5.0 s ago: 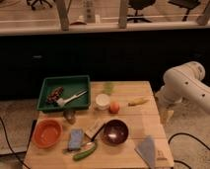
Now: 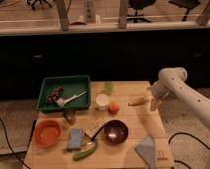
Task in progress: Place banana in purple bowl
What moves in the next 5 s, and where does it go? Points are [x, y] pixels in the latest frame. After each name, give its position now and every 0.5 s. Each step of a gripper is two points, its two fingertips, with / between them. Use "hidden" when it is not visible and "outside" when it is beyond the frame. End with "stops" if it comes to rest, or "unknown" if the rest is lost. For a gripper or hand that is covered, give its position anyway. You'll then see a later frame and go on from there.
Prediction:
robot gripper: [152, 110]/[147, 88] [151, 111]/[146, 89] [150, 111]/[146, 90] [150, 112]/[145, 90] [149, 112]/[145, 91] [148, 113]/[144, 91] [148, 113]/[144, 92] [147, 114]/[143, 93] [147, 114]/[142, 93] stops

